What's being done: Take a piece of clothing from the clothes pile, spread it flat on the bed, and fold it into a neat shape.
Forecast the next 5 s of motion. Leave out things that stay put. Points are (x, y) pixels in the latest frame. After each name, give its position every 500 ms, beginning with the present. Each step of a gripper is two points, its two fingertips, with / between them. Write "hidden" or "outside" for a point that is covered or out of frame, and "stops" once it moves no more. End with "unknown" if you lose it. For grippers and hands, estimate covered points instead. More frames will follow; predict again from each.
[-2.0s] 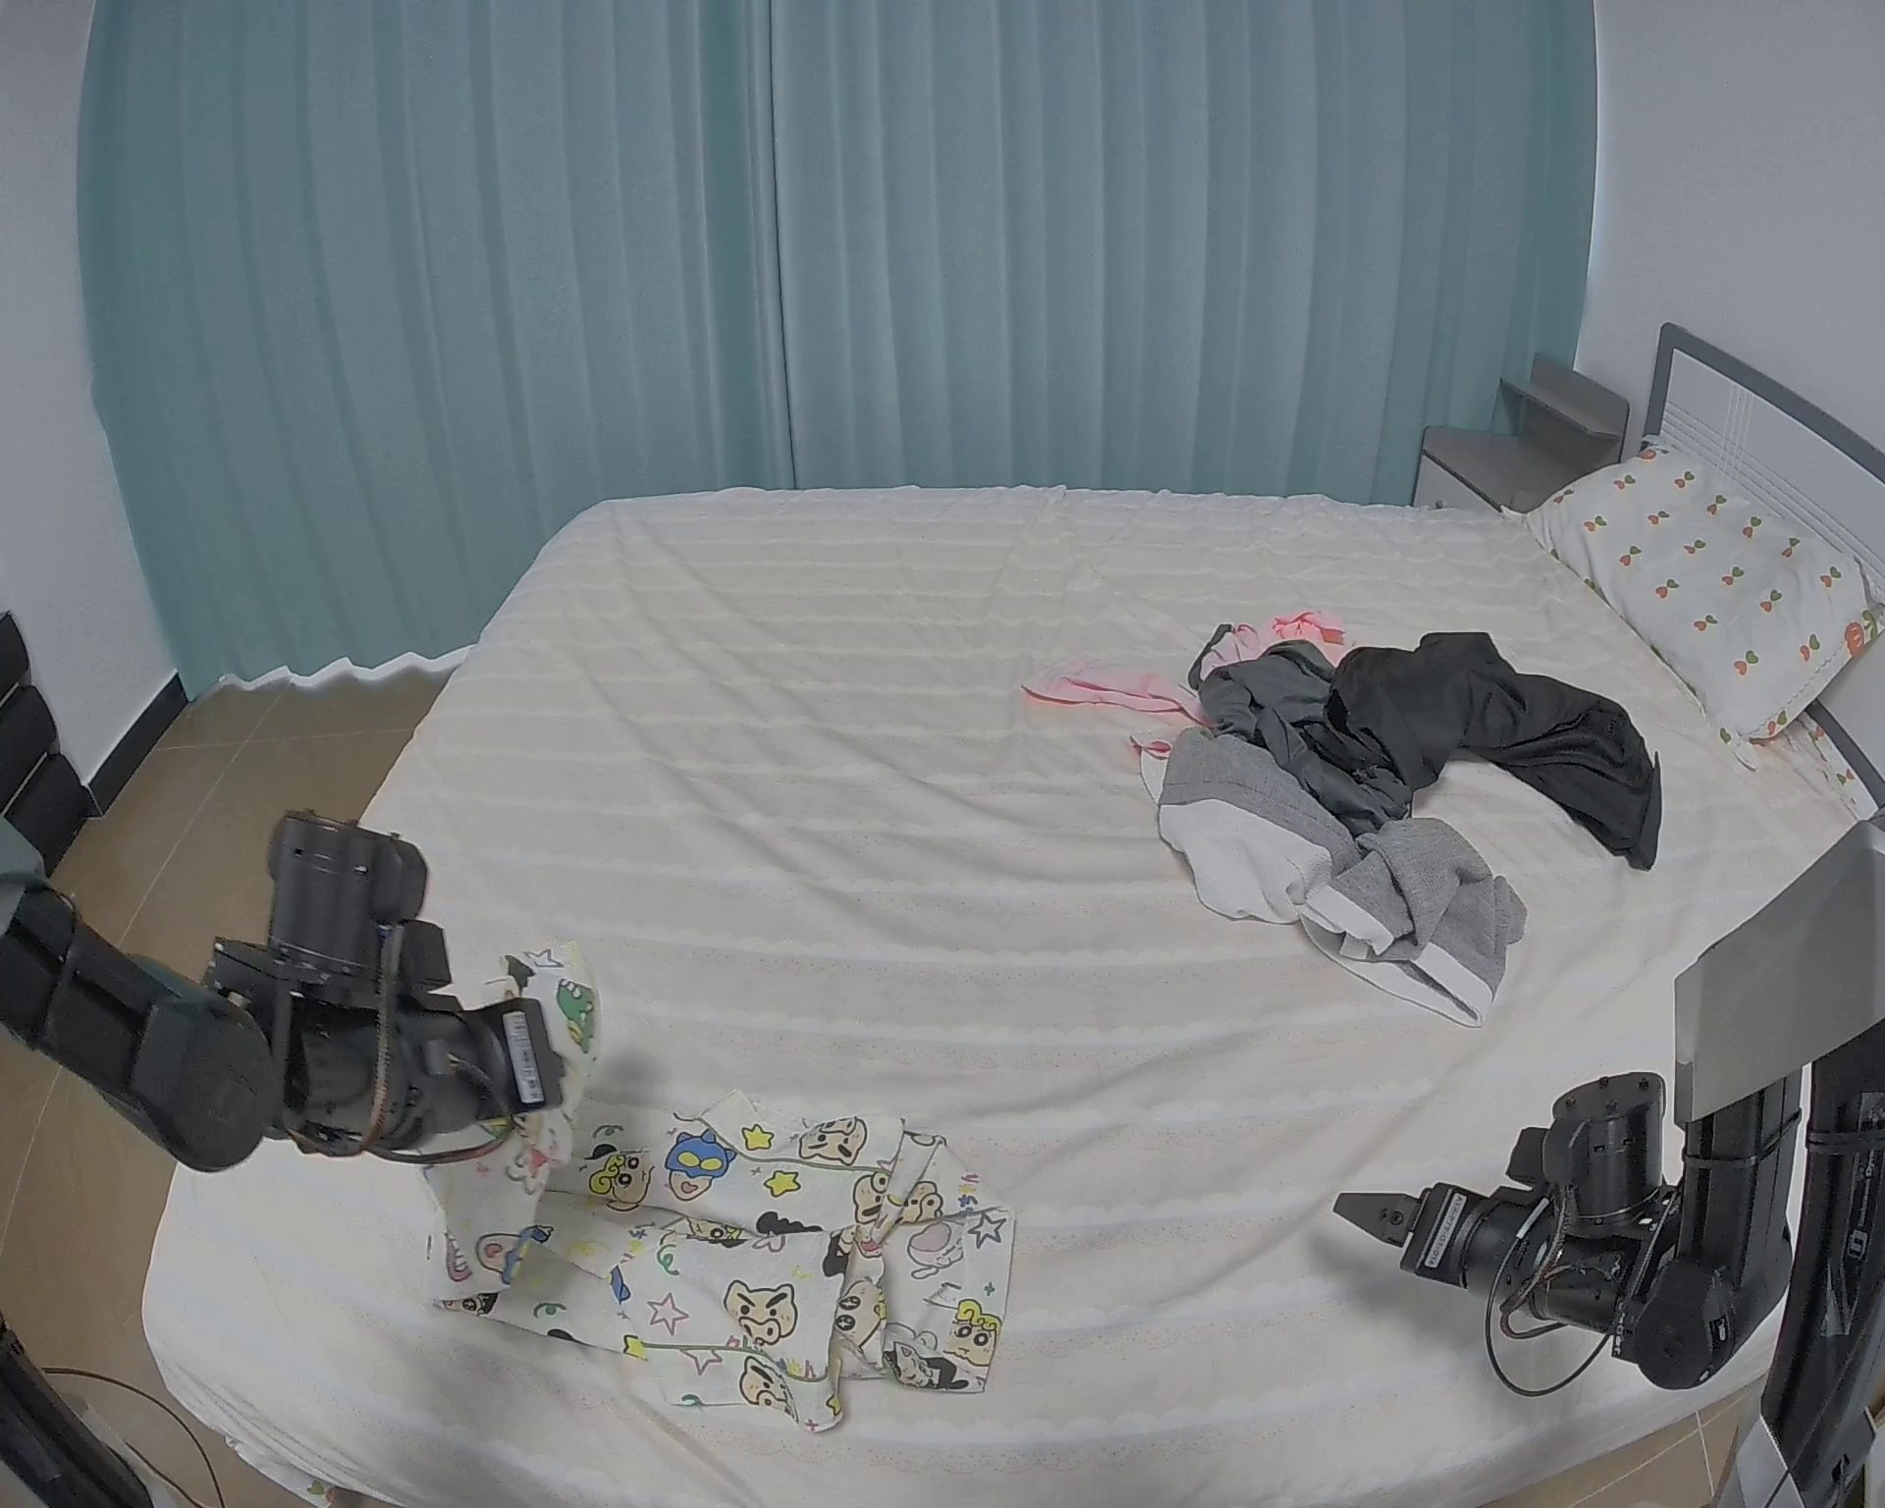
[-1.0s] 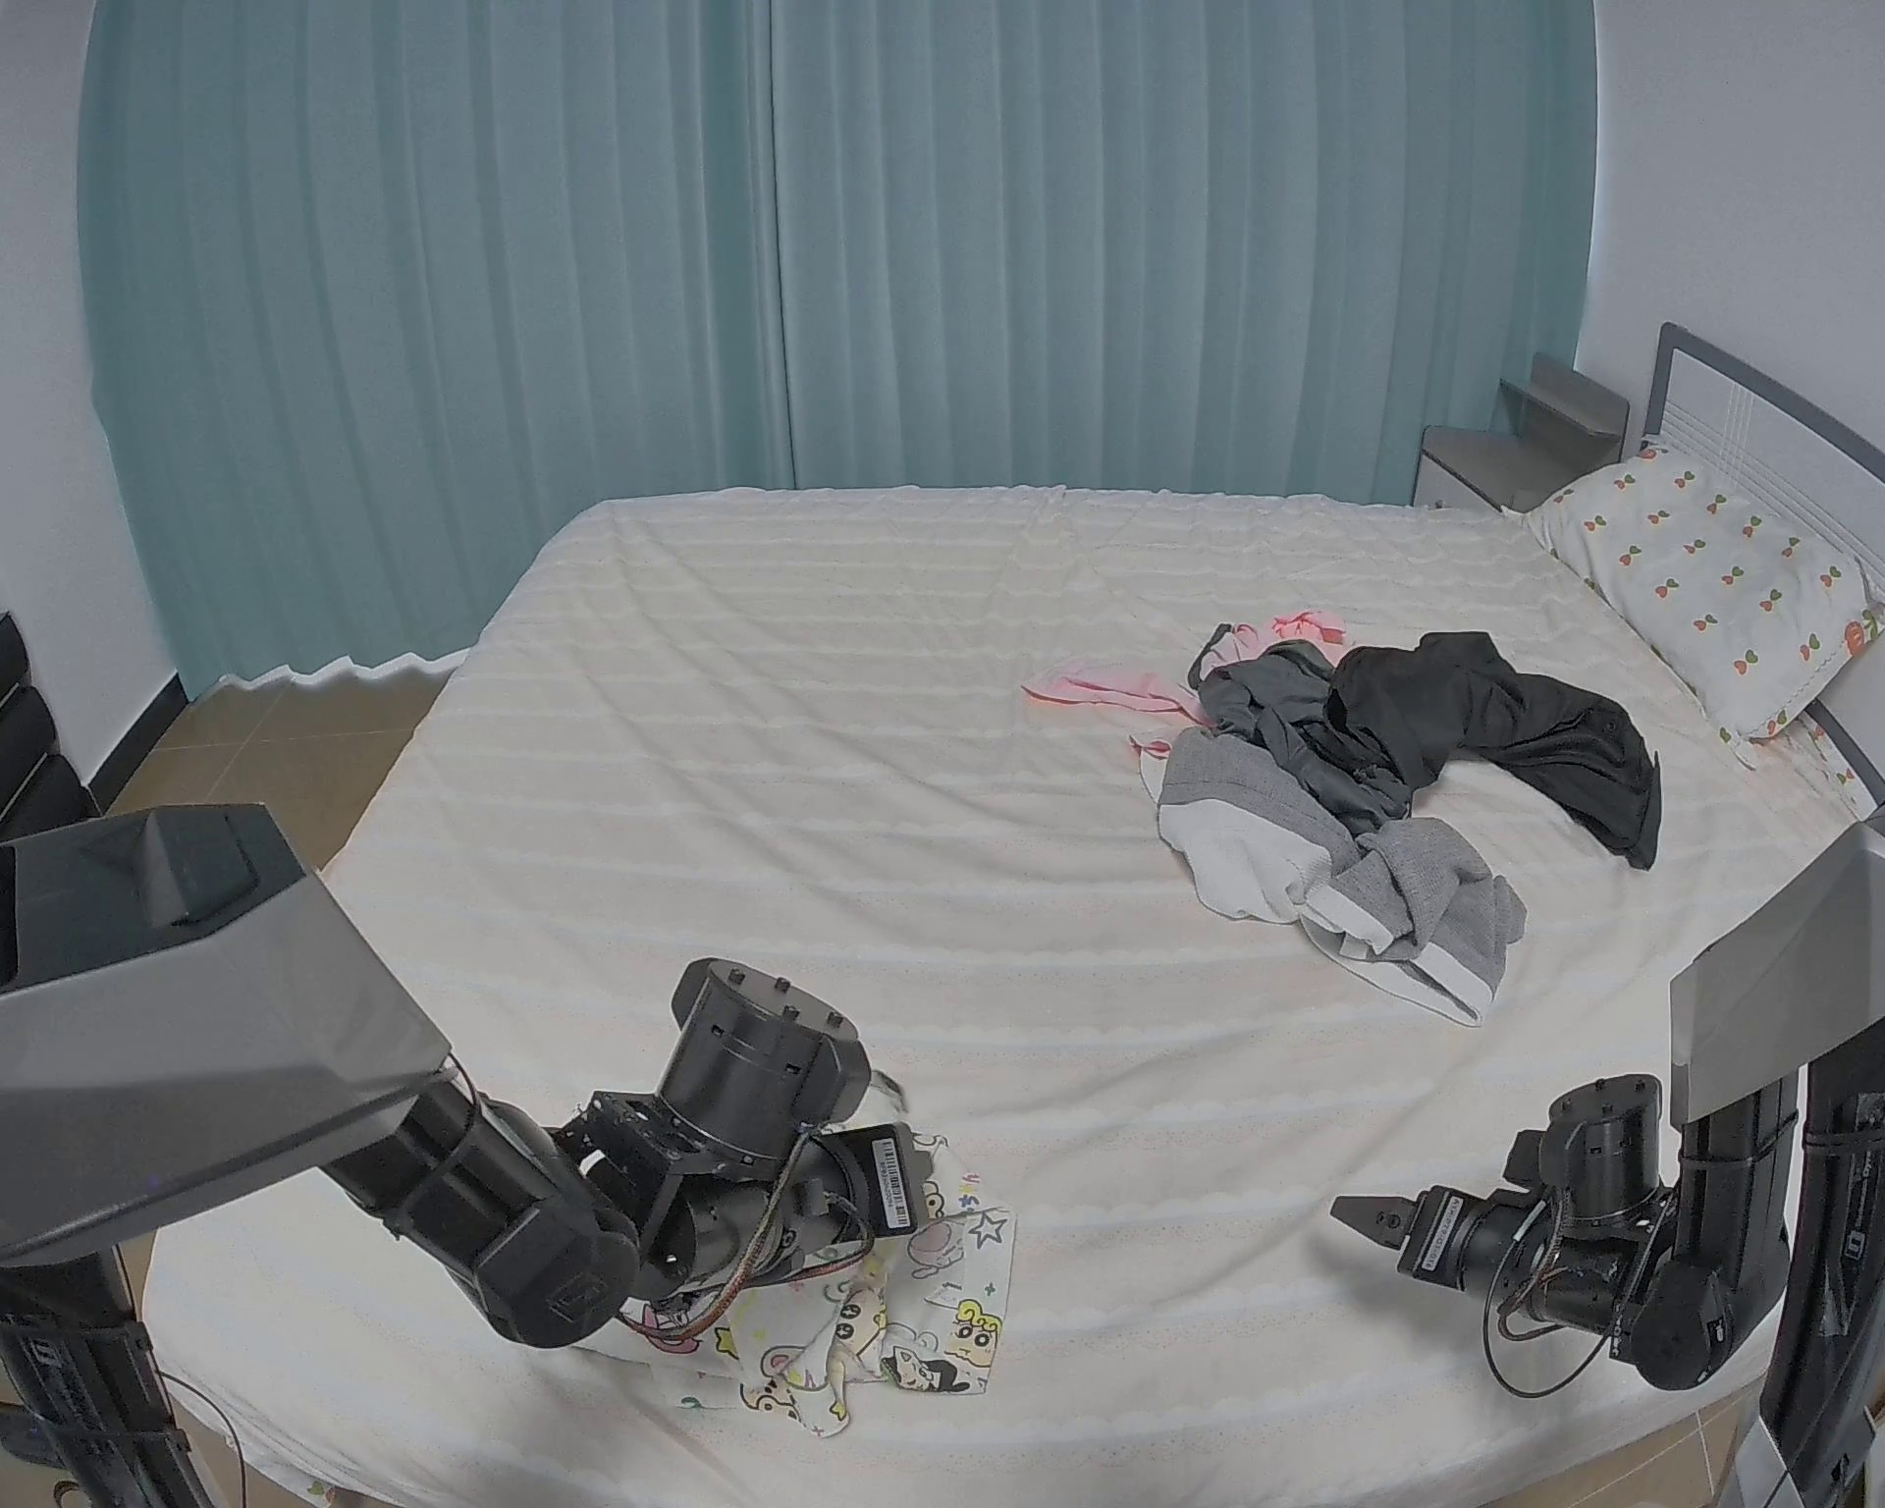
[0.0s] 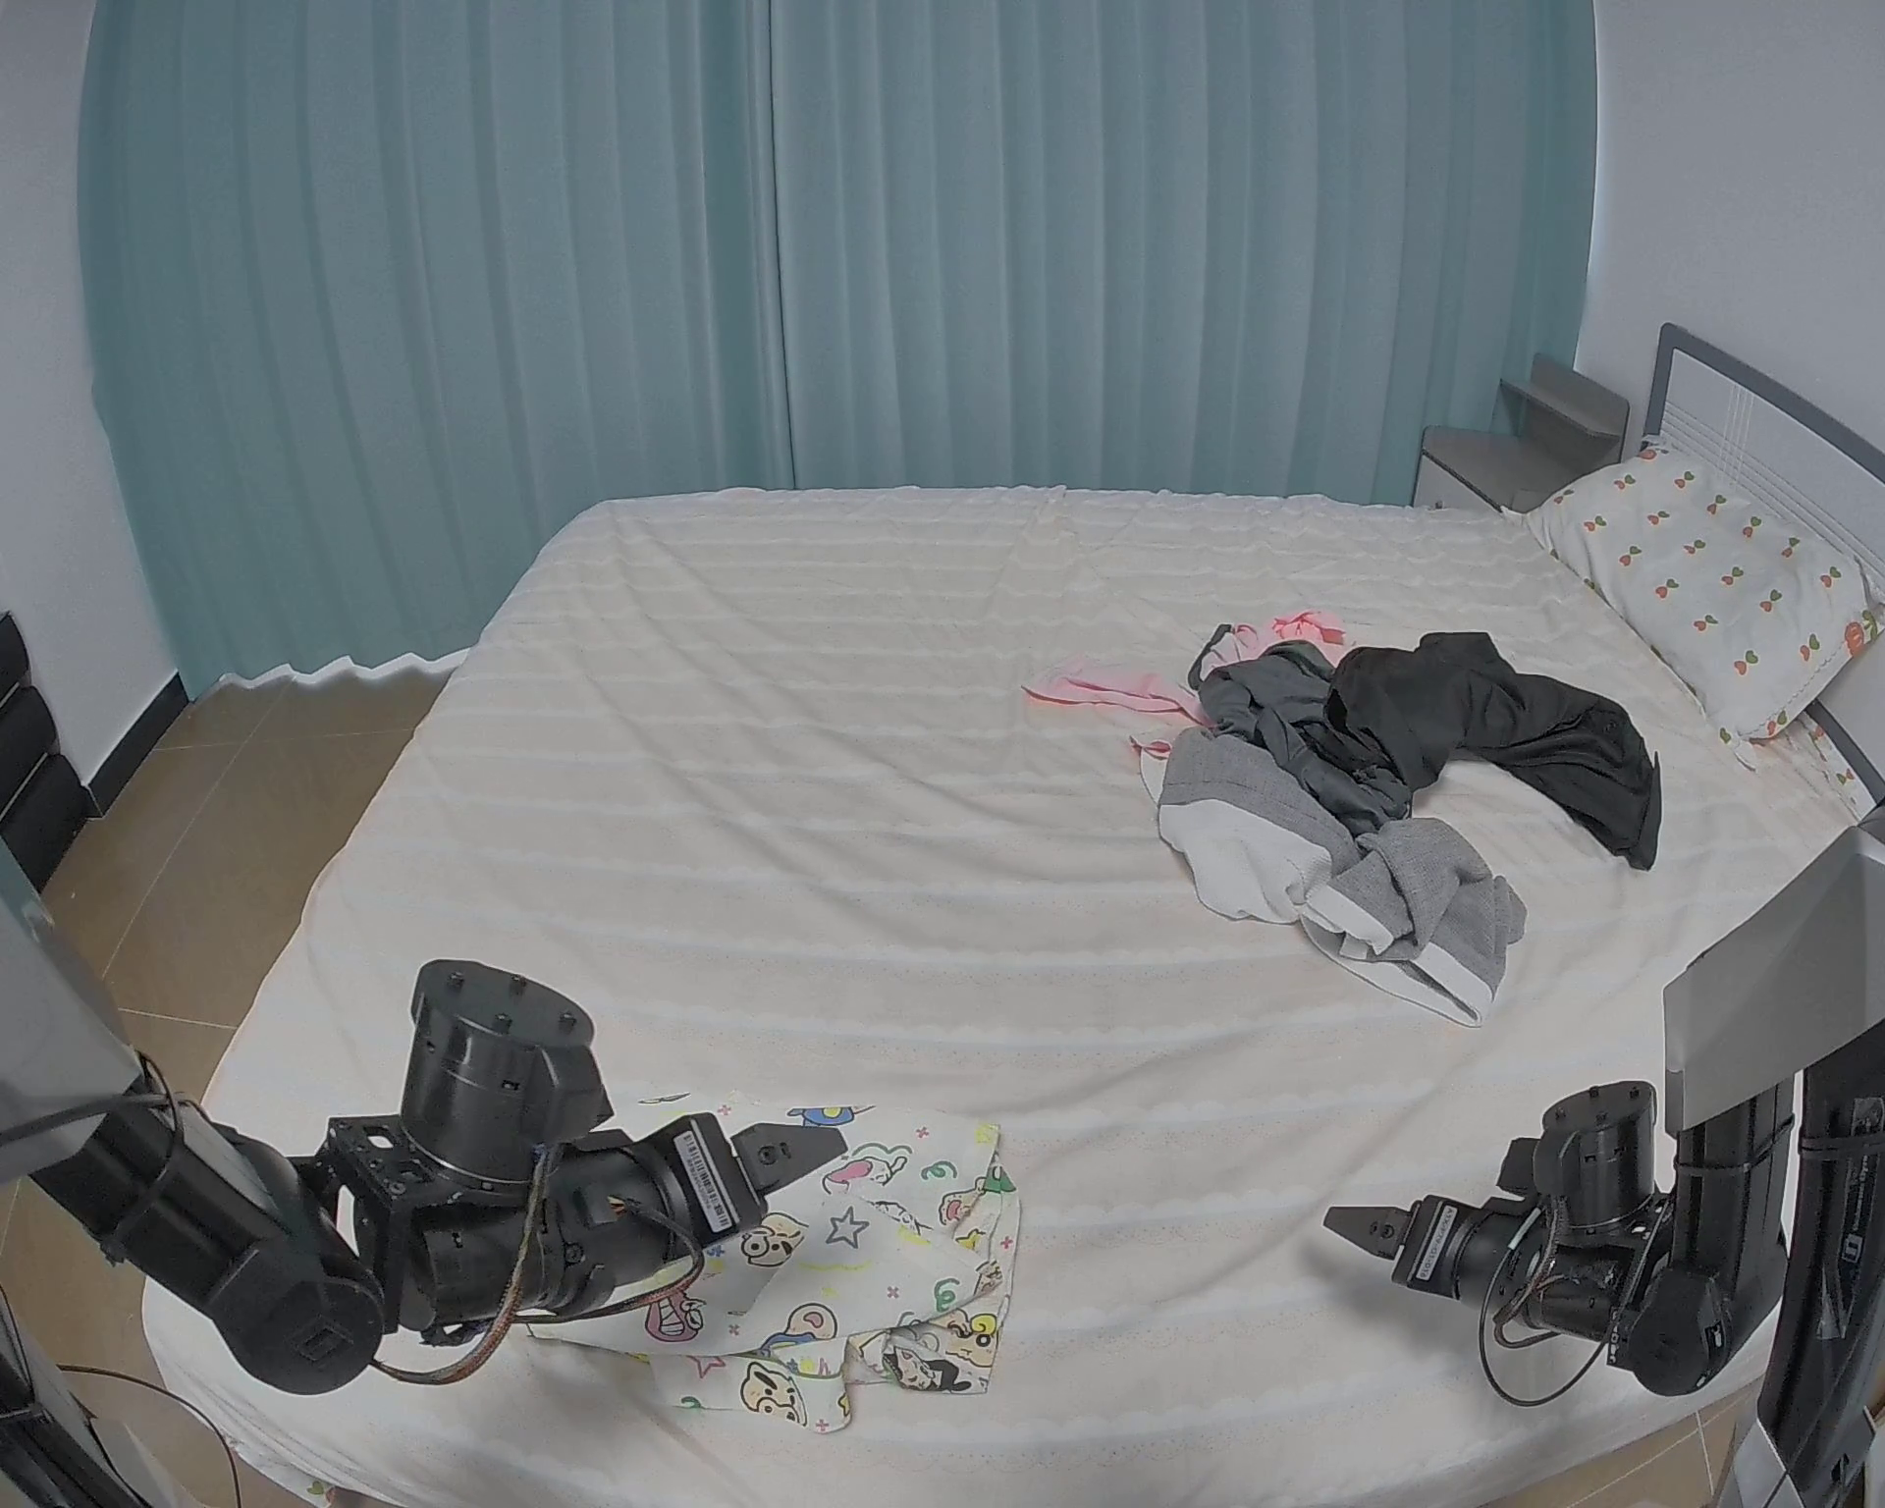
white cartoon-print shirt: (781, 1255) (806, 1221) (831, 1187) (937, 1187) (1016, 1196) stops
robot's left gripper: (694, 1211)/(826, 1145) (677, 1226)/(803, 1155) (638, 1192)/(750, 1110) (609, 1166)/(707, 1074) (613, 1172)/(704, 1078) (627, 1171)/(712, 1080) (628, 1183)/(713, 1094) (626, 1186)/(712, 1097) (628, 1190)/(713, 1101) (638, 1190)/(723, 1102) (643, 1191)/(726, 1106)
robot's right gripper: (1333, 1215)/(1432, 1245) (1331, 1225)/(1430, 1253) (1331, 1222)/(1430, 1251) (1270, 1145)/(1377, 1168) (1137, 1149)/(1273, 1160) (1030, 1187)/(1181, 1171) (1110, 1270)/(1258, 1226) (1218, 1323)/(1366, 1271) (1176, 1205)/(1314, 1215) (1161, 1102)/(1282, 1135) (1132, 1065)/(1252, 1093)

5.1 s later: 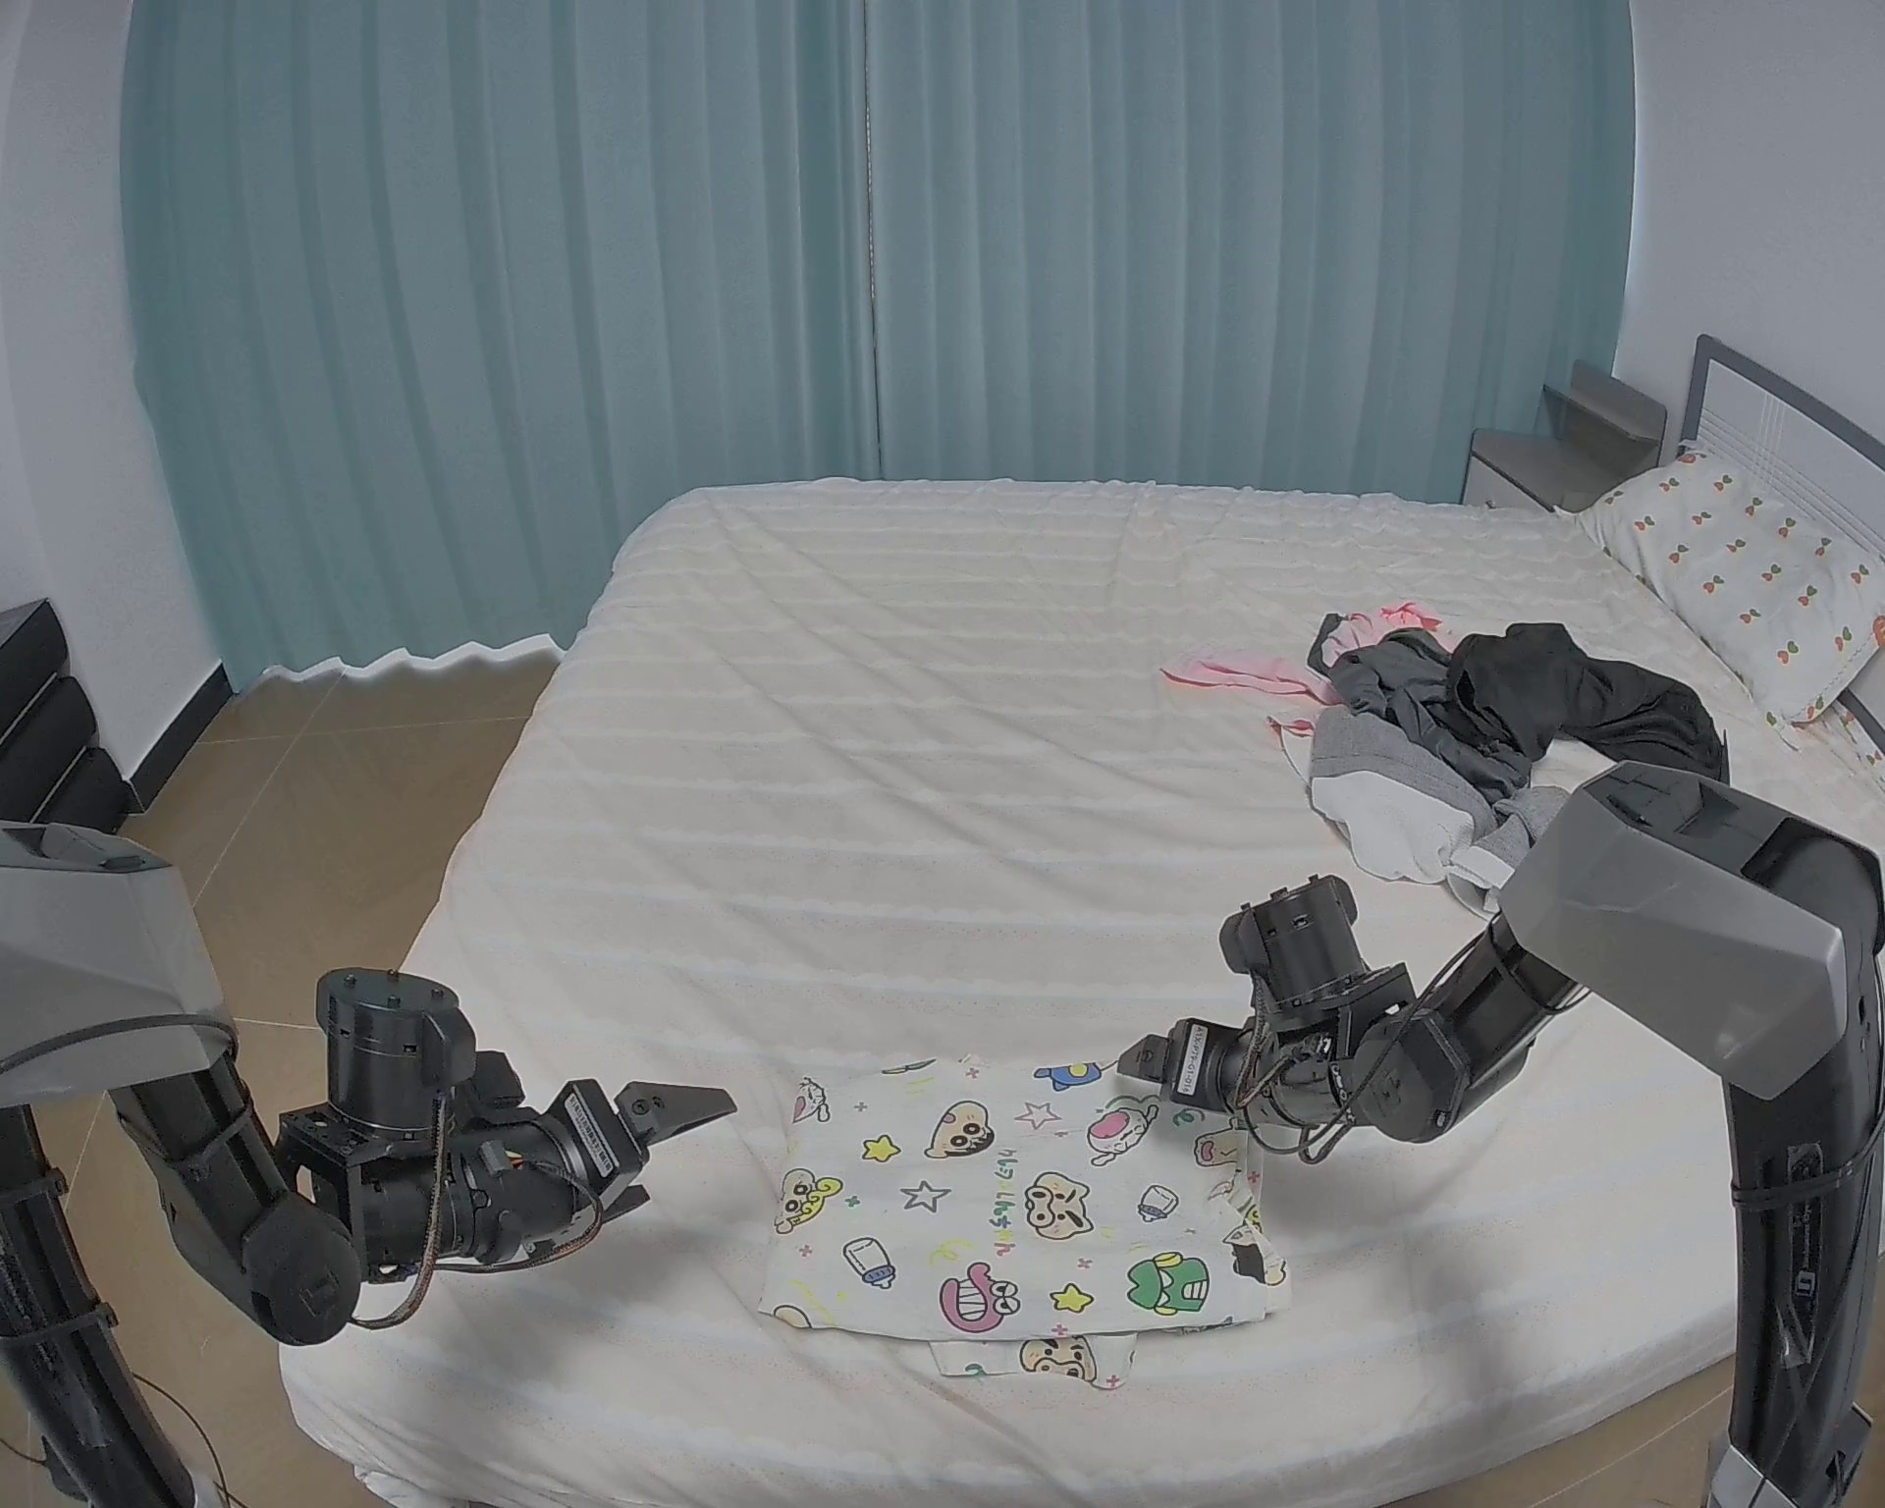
white cartoon-print shirt: (1025, 1205) (1025, 1205) (1025, 1202) (1025, 1202) (1025, 1202) (1033, 1202) (1065, 1199) (1072, 1177) stops
robot's left gripper: (643, 1192)/(726, 1107) (643, 1194)/(726, 1110) (642, 1194)/(725, 1110) (642, 1195)/(726, 1110) (645, 1198)/(729, 1114) (650, 1189)/(738, 1114) (655, 1204)/(752, 1147) (743, 1176)/(857, 1139) (811, 1172)/(934, 1146) (885, 1158)/(944, 1147) (903, 1174)/(912, 1171)
robot's right gripper: (1129, 1060)/(1249, 1088) (1165, 1077)/(1194, 1082) (1224, 1065)/(1230, 1066) (1241, 1058)/(1247, 1060) (1212, 1076)/(1329, 1105) (1166, 1176)/(1281, 1187) (1161, 1183)/(1275, 1194) (1162, 1180)/(1274, 1195) (1161, 1178)/(1273, 1193) (1145, 1170)/(1238, 1185) (1184, 1156)/(1195, 1158)

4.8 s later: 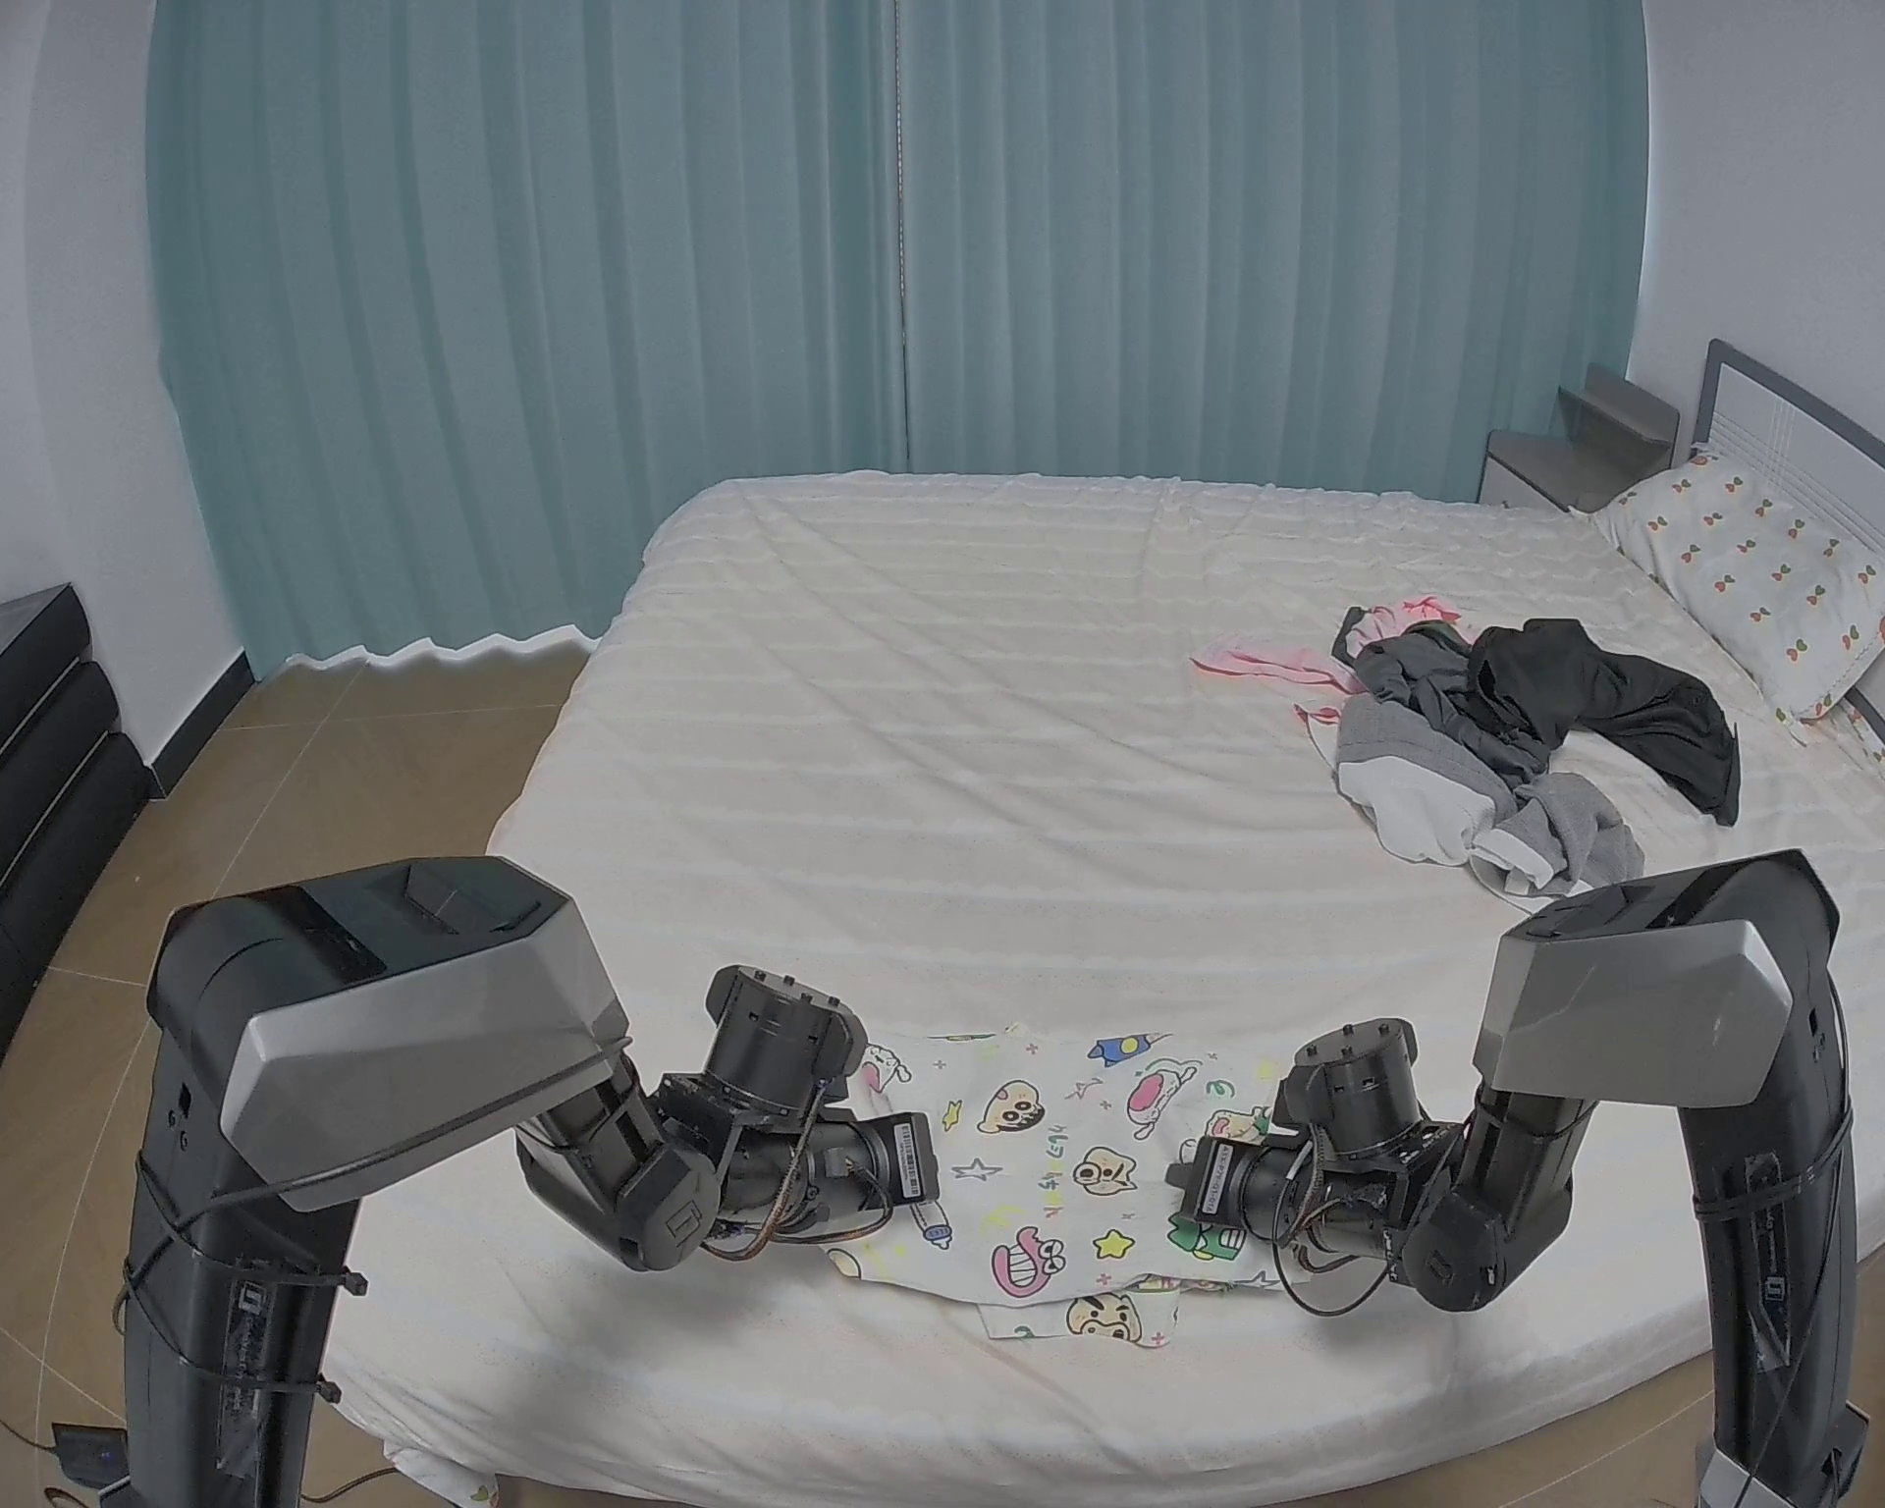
white cartoon-print shirt: (1069, 1172) (1069, 1169) (1071, 1146) (1074, 1123) (1082, 1104) (1090, 1102) (1097, 1100) (1100, 1104) (1095, 1119) (1096, 1149) (1072, 1175)
robot's left gripper: (911, 1168)/(920, 1167) (902, 1164)/(911, 1161) (901, 1146)/(909, 1143) (914, 1085)/(922, 1081) (919, 1073)/(927, 1068) (923, 1069)/(931, 1064) (933, 1069)/(940, 1064) (937, 1070)/(945, 1065) (933, 1079)/(941, 1075) (918, 1105)/(926, 1101) (878, 1165)/(892, 1162)
robot's right gripper: (1180, 1166)/(1189, 1169) (1190, 1136)/(1200, 1138) (1193, 1123)/(1203, 1126) (1186, 1086)/(1196, 1090) (1190, 1063)/(1200, 1067) (1197, 1053)/(1207, 1058) (1205, 1047)/(1214, 1052) (1209, 1048)/(1219, 1053) (1209, 1061)/(1219, 1066) (1208, 1111)/(1218, 1115) (1204, 1155)/(1216, 1158)

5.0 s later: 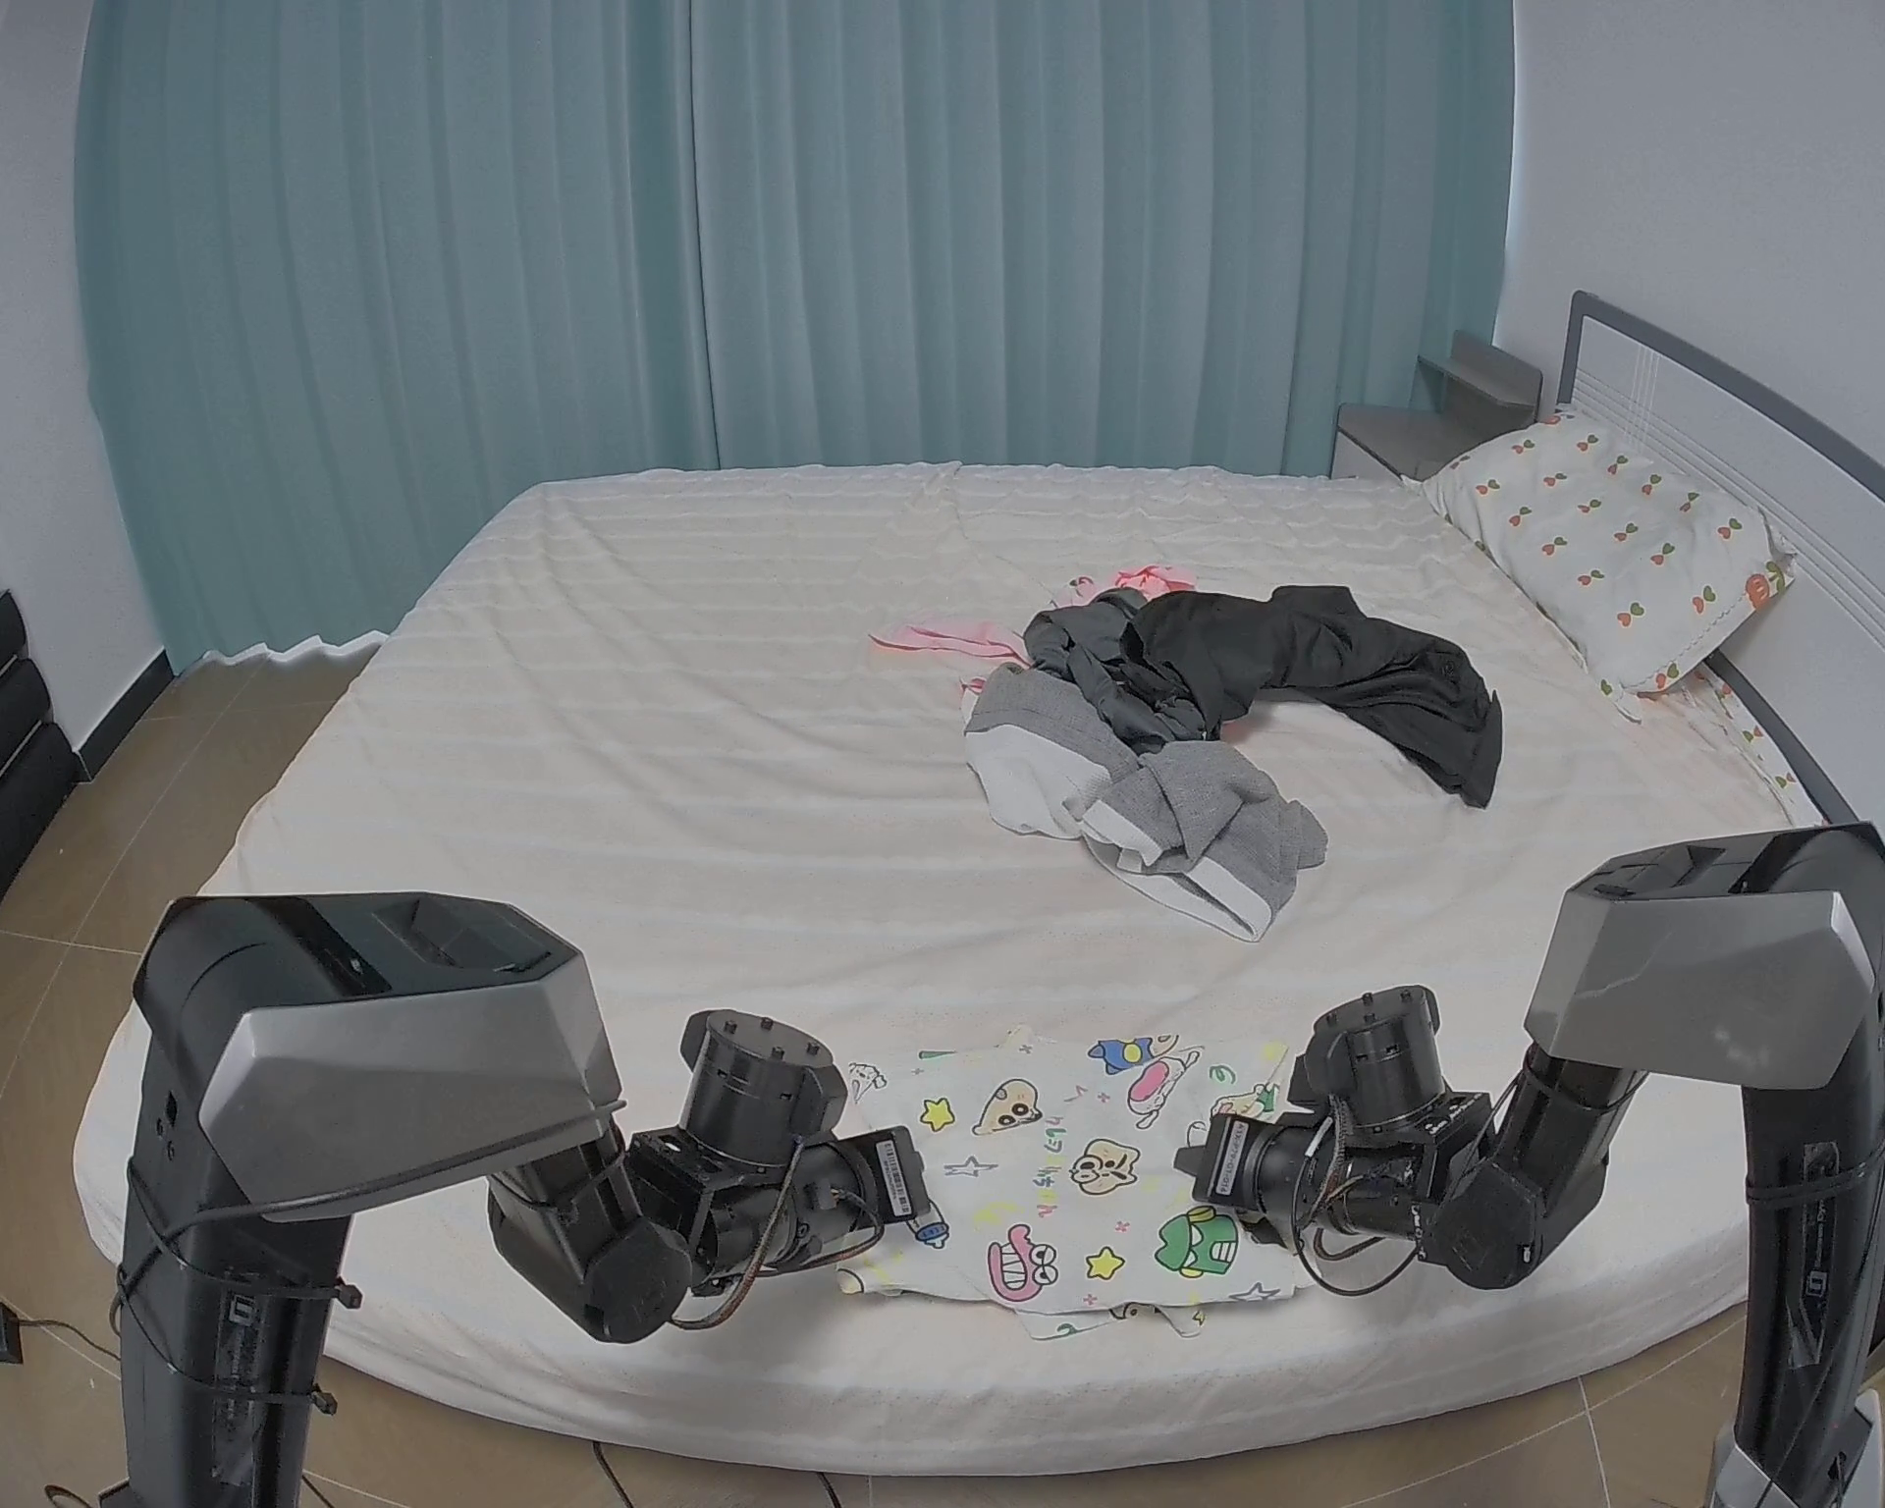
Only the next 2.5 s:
robot's left gripper: (878, 1165)/(892, 1162) (804, 1202)/(931, 1177) (716, 1115)/(839, 1072) (484, 924)/(615, 861) (148, 991)/(275, 942) outside/(106, 1129)
robot's right gripper: (1204, 1155)/(1216, 1158) (1176, 1151)/(1289, 1167) (1298, 1057)/(1406, 1087) (1530, 894)/(1637, 928) (1813, 975)/outside (1844, 1176)/outside

